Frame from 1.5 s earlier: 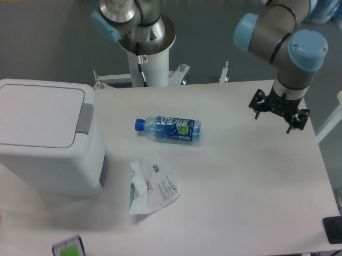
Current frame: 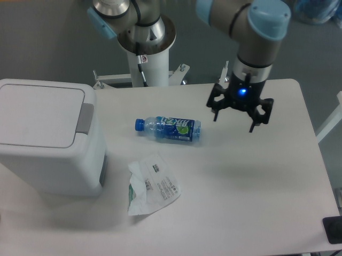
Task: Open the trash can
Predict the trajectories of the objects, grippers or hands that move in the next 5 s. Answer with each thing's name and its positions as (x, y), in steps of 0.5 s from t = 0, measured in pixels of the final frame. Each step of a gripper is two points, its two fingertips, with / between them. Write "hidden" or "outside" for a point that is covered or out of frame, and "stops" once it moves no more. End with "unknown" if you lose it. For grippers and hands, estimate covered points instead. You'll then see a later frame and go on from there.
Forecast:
gripper: (248, 129)/(216, 118) (218, 136)/(182, 123) (179, 137)/(142, 127) (141, 143)/(103, 131) (130, 129)/(93, 117) (128, 131)/(91, 119) (129, 135)/(92, 123) (129, 135)/(92, 123) (143, 141)/(104, 130) (200, 144)/(162, 139) (263, 143)/(230, 135)

